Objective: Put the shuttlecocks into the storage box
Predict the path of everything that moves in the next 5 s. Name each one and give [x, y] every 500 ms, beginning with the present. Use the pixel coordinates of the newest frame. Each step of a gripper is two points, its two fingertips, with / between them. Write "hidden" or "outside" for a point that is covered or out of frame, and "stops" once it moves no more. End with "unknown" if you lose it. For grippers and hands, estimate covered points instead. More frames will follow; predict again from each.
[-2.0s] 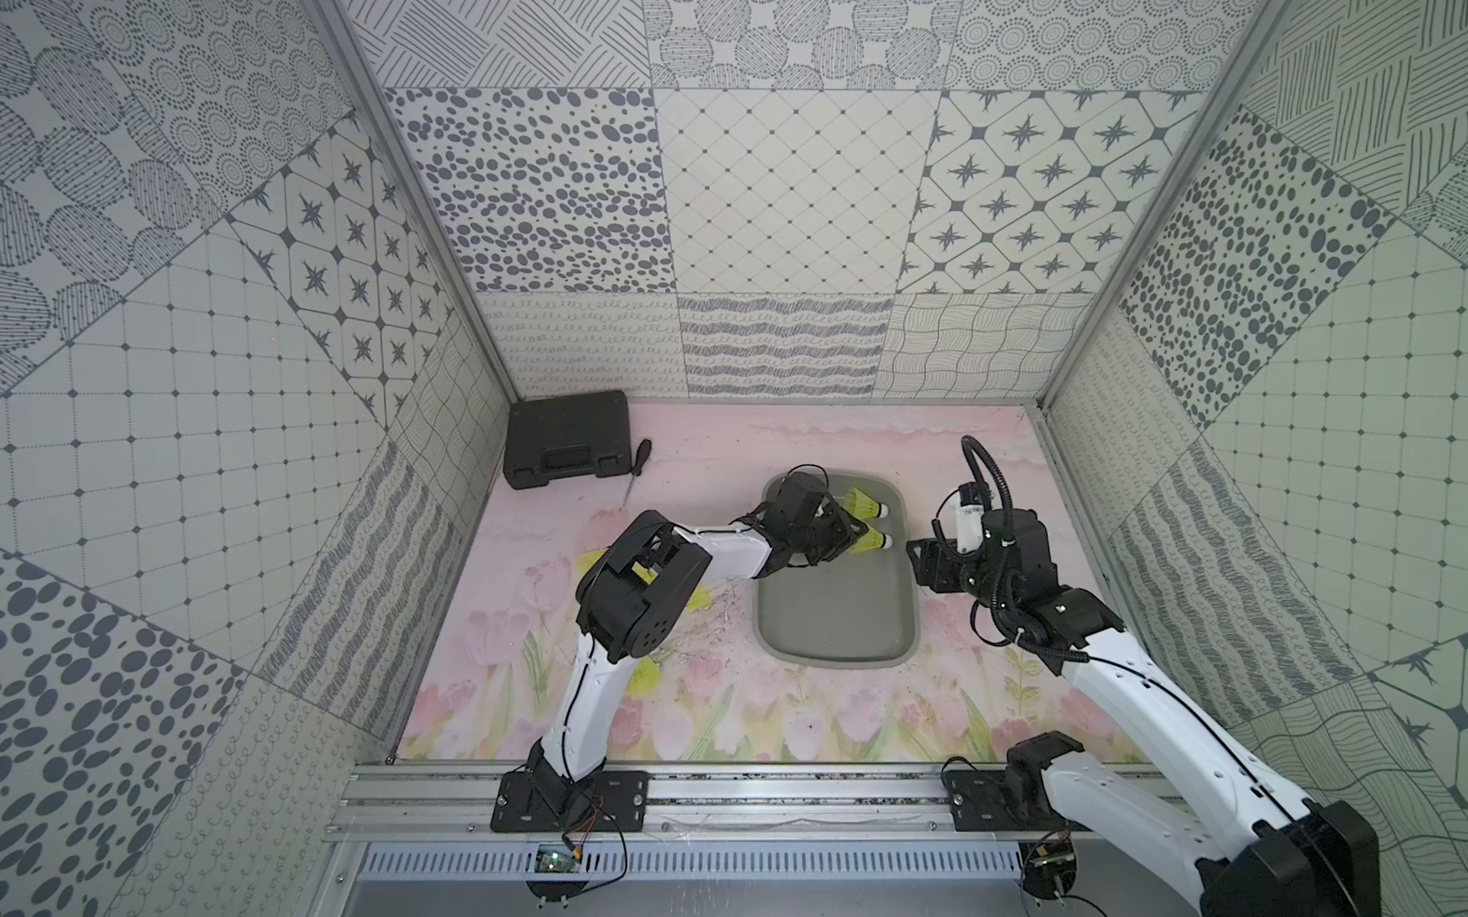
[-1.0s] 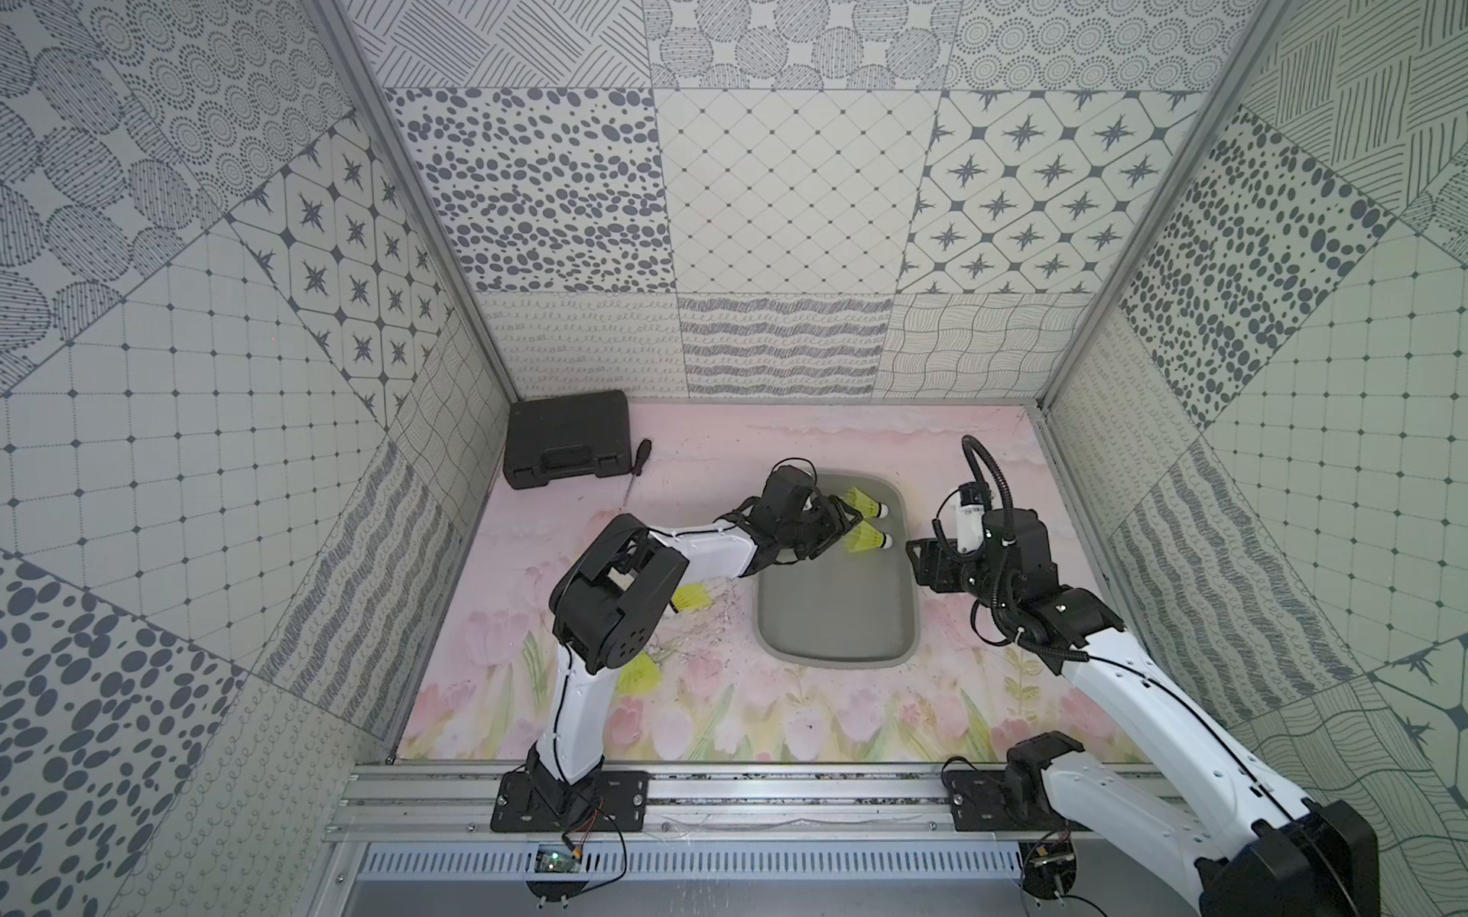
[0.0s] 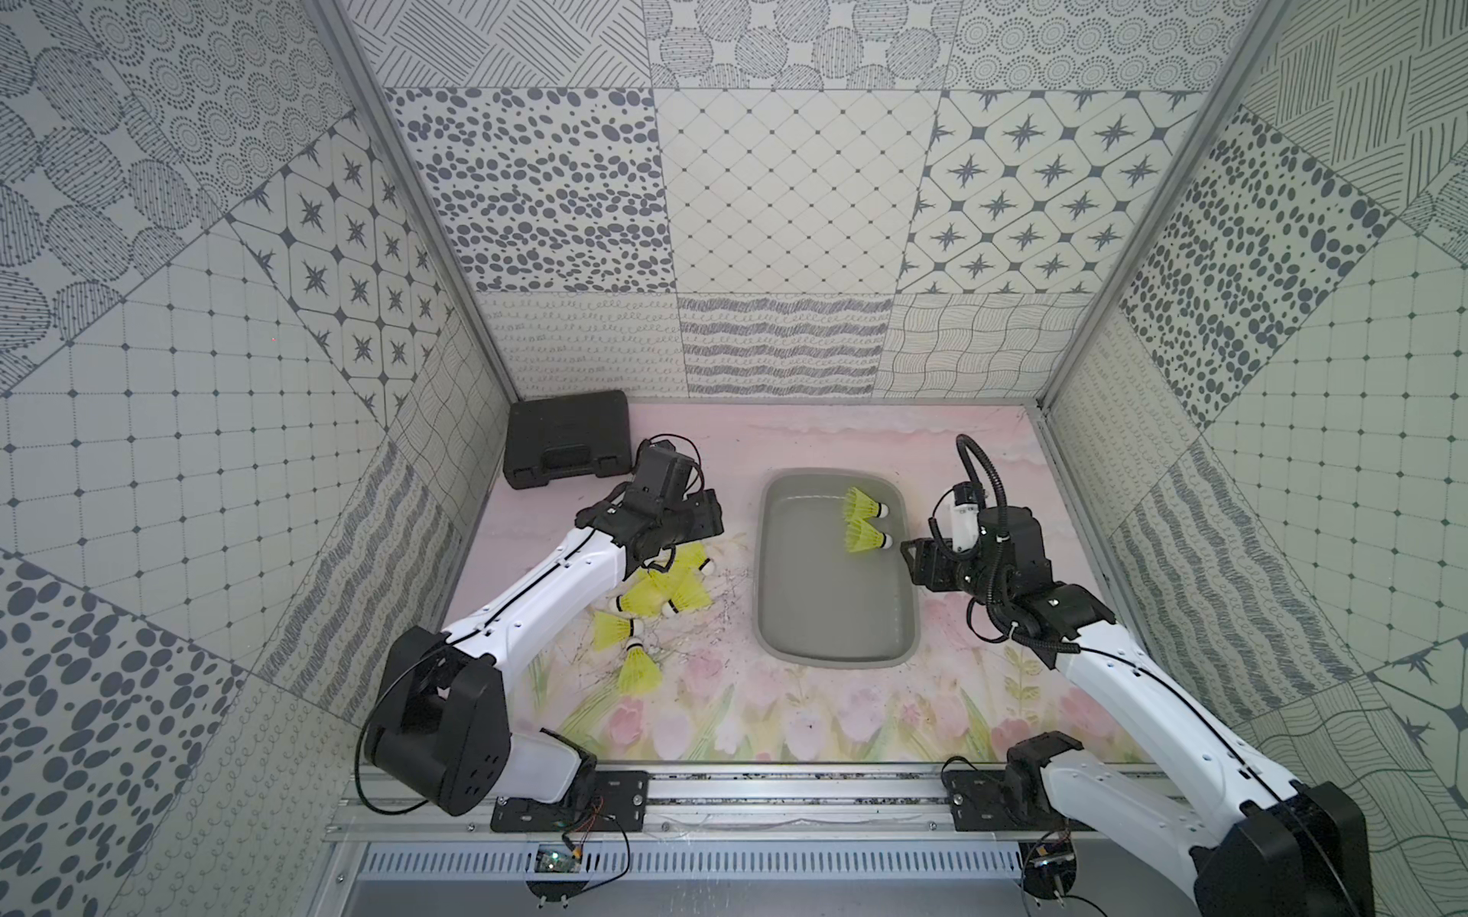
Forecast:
yellow shuttlecock: [693, 557] [693, 557] [693, 557] [693, 557] [689, 543] [710, 514] [745, 514] [754, 518] [764, 522] [769, 527] [774, 533]
robot's left gripper: [680, 520]/[719, 511] [654, 533]/[684, 528] [665, 536]/[692, 535] [686, 540]/[695, 540] [693, 526]/[693, 526] [705, 489]/[705, 488] [743, 494]/[743, 493] [759, 500]/[759, 499] [761, 504]/[764, 502] [751, 505]/[771, 501] [750, 527]/[765, 528]
robot's right gripper: [902, 546]/[941, 546] [902, 547]/[940, 546] [901, 547]/[941, 546] [901, 550]/[941, 550] [898, 550]/[937, 549] [846, 557]/[875, 535] [786, 562]/[806, 536] [772, 550]/[788, 529] [775, 543]/[782, 534] [781, 551]/[788, 541] [780, 555]/[787, 545]

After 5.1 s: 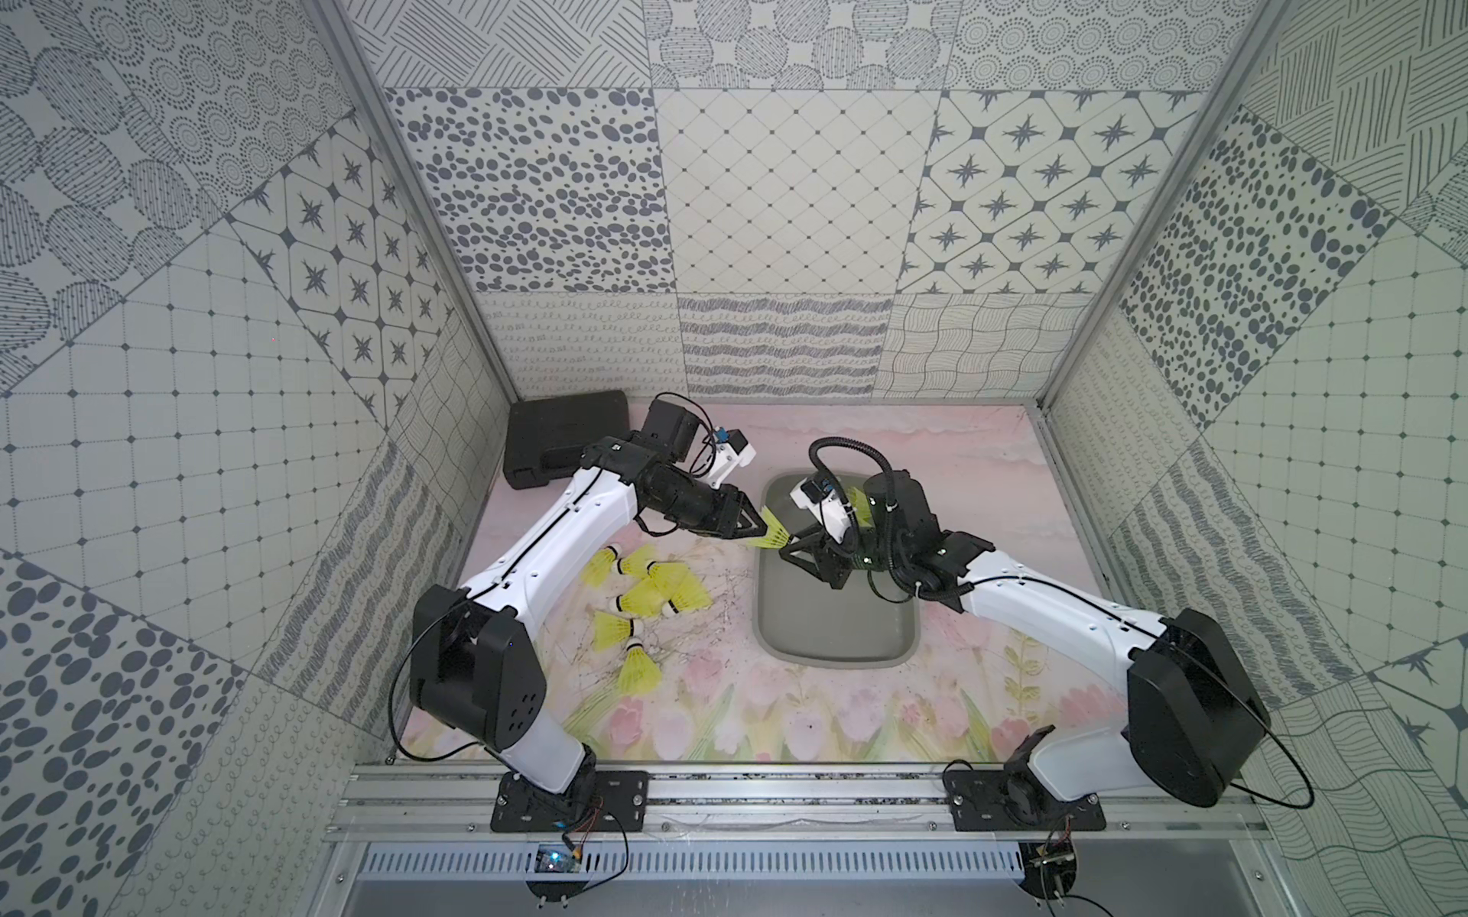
yellow shuttlecock: [775, 534] [773, 536] [789, 546] [817, 546] [843, 568] [857, 576] [863, 572] stops
robot's left gripper: [751, 530]/[765, 531] [761, 536]/[762, 536] [779, 540]/[780, 540] [812, 539]/[812, 539] [845, 564]/[846, 563] [856, 572]/[857, 572] [864, 564]/[865, 564] [869, 561]/[870, 561] stops
robot's right gripper: [780, 555]/[786, 545] [779, 558]/[789, 544] [821, 559]/[851, 532] [883, 541]/[926, 524] [894, 539]/[938, 527] stops

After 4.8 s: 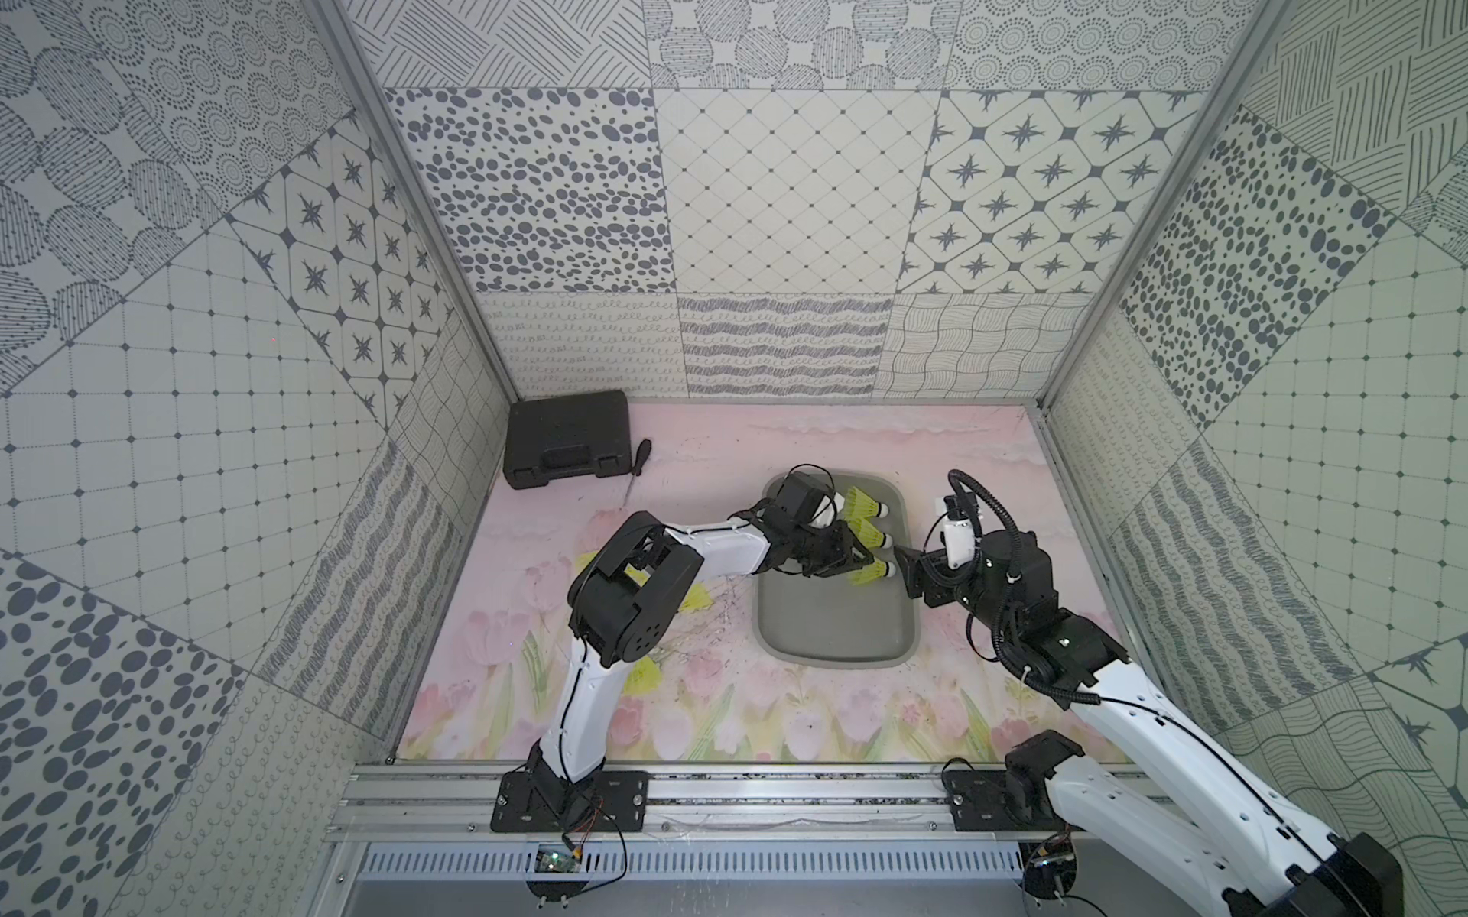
robot's left gripper: [865, 565]/[875, 560] [857, 566]/[876, 557] [812, 544]/[833, 535] [732, 537]/[762, 533] [659, 584]/[693, 581] [653, 613]/[680, 612] [663, 609]/[693, 611] [681, 599]/[702, 602] [690, 588]/[718, 591] [693, 577]/[727, 582] [700, 569]/[726, 572]

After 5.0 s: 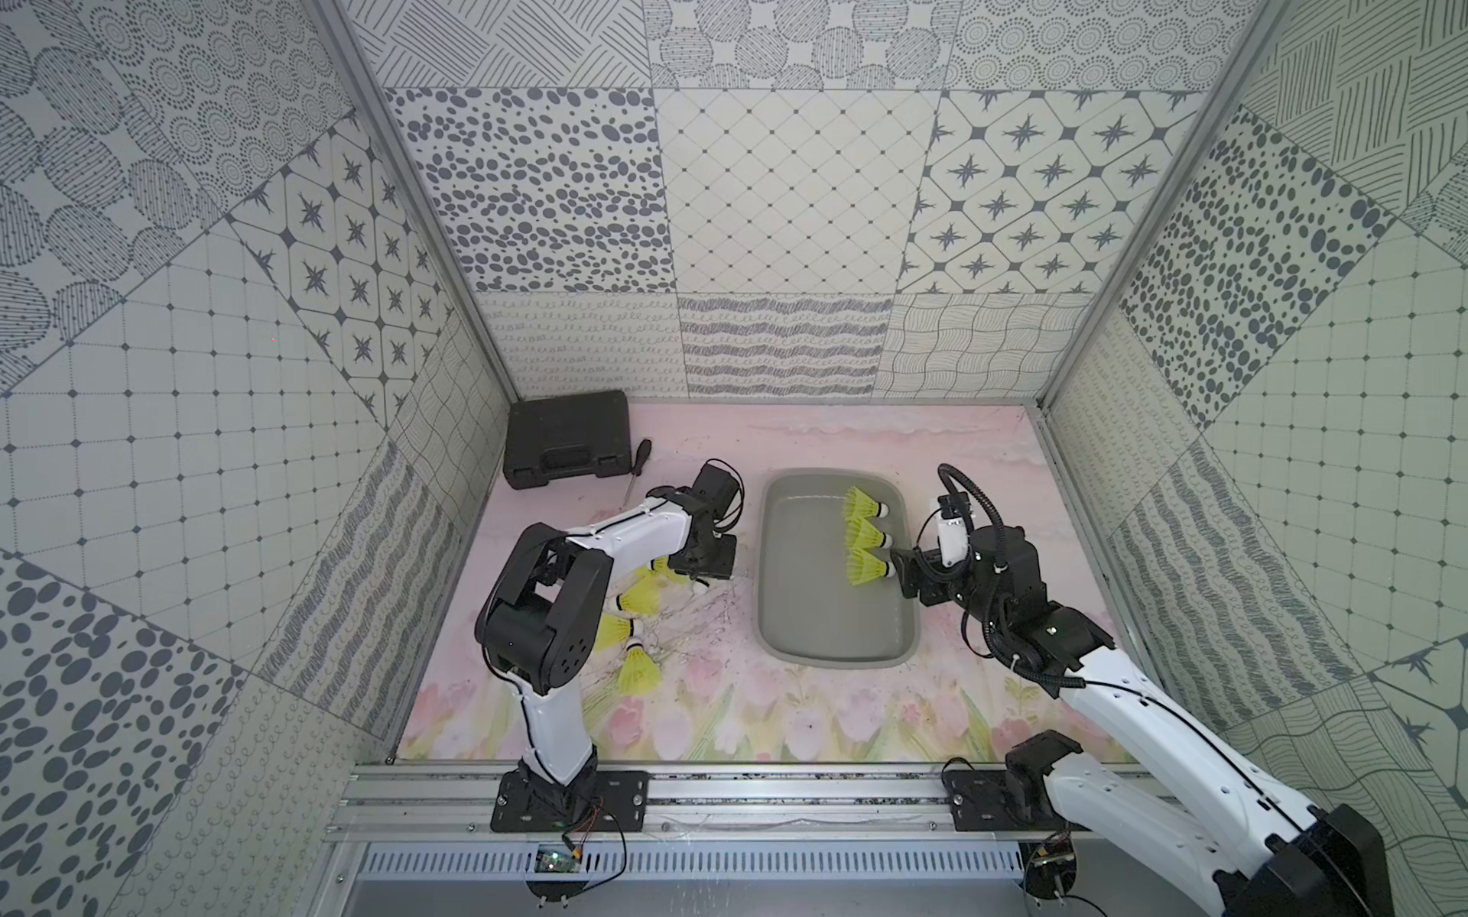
yellow shuttlecock: hidden hidden [725, 512] [740, 505] [744, 501] [748, 503] [759, 514] [768, 525] stops
robot's left gripper: [701, 568]/[725, 571] [706, 549]/[725, 548] [718, 517]/[736, 510] [735, 506]/[749, 497] [737, 506]/[750, 496] [737, 508]/[755, 491] [722, 494]/[756, 481] [733, 501]/[763, 511] [745, 518]/[765, 530] stops
robot's right gripper: [893, 552]/[939, 541] [875, 561]/[916, 547] [798, 568]/[827, 549] [745, 555]/[766, 539] [738, 541]/[753, 531] [744, 536]/[753, 530] [763, 547]/[773, 540] [770, 559]/[780, 550] stops

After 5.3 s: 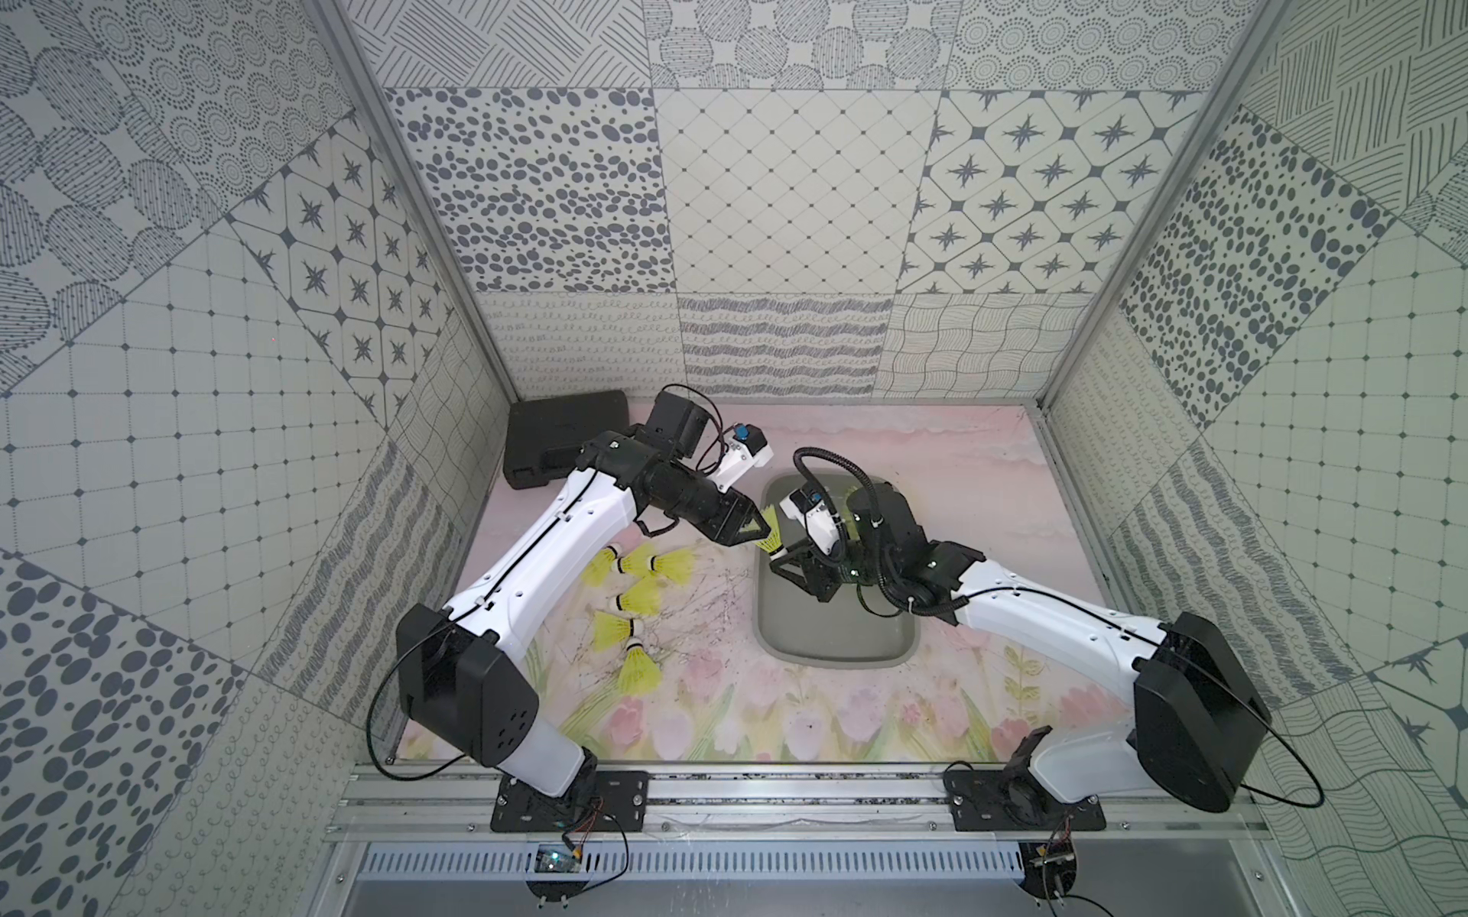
yellow shuttlecock: [771, 532] [771, 534] [779, 540] [794, 549] [824, 565] [846, 580] [856, 593] [867, 605] stops
robot's left gripper: [751, 522]/[767, 533] [760, 528]/[764, 530] [766, 531]/[767, 531] [788, 529]/[789, 528] [820, 546]/[820, 545] [848, 574]/[848, 574] [859, 588]/[860, 587] [862, 592]/[863, 592] [868, 591]/[869, 590] stops
robot's right gripper: [770, 568]/[778, 559] [772, 571]/[780, 561] [782, 571]/[806, 549] [859, 545]/[897, 530] [899, 535]/[941, 529] [905, 536]/[948, 532] stops

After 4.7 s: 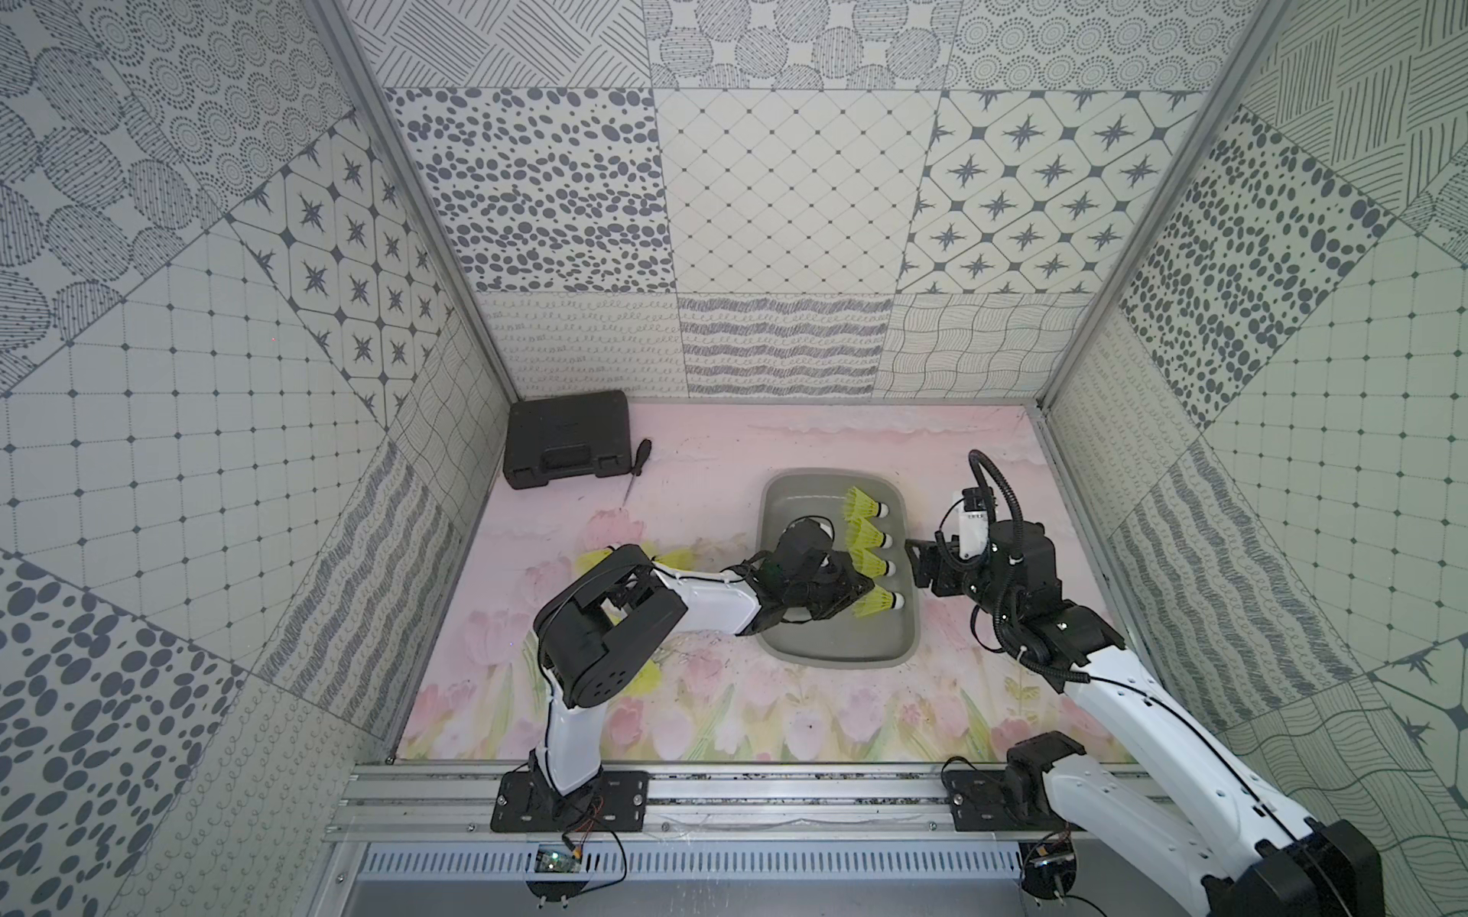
yellow shuttlecock: [670, 566] [670, 566] [670, 566] [670, 566] [670, 566] hidden [670, 566] hidden hidden hidden [713, 511]
robot's left gripper: [873, 586]/[873, 586] [873, 584]/[874, 584] [866, 591]/[875, 585] [858, 591]/[877, 579] [813, 556]/[839, 546] [683, 537]/[716, 526] [655, 553]/[687, 549] [658, 556]/[686, 557] [669, 555]/[678, 556] [672, 534]/[673, 534] [700, 513]/[701, 513]
robot's right gripper: [907, 543]/[952, 540] [908, 543]/[953, 540] [908, 543]/[953, 541] [908, 543]/[953, 541] [908, 544]/[953, 541] [907, 544]/[952, 542] [907, 545]/[952, 542] [907, 544]/[952, 542] [908, 545]/[953, 542] [904, 545]/[948, 541] [856, 557]/[891, 534]

